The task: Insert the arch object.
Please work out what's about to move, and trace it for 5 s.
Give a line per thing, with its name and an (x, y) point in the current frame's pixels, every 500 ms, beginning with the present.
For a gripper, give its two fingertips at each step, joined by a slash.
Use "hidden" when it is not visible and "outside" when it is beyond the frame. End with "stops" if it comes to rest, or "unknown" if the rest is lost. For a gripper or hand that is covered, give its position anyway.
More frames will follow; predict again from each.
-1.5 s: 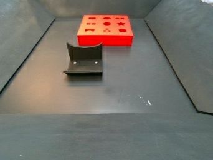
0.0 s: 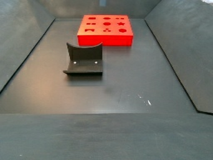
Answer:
blue arch peg: (103, 1) (98, 3) (95, 5) (91, 7) (89, 9) (88, 9) (86, 10) (88, 12) (89, 15) (89, 17) (89, 17)
robot gripper: outside outside outside outside (89, 7)/(89, 5) (87, 7)/(87, 5) (85, 8)/(86, 6) (87, 11)/(88, 9) (88, 14)/(89, 11) (89, 15)/(89, 13) (89, 16)/(89, 13)

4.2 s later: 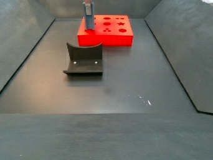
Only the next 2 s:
blue arch peg: (89, 16) (89, 17) (89, 18) (91, 23) (91, 28)
robot gripper: (89, 15)/(89, 12) (89, 15)/(89, 13) (88, 16)/(89, 14) (90, 22)/(91, 19) (91, 27)/(91, 25)

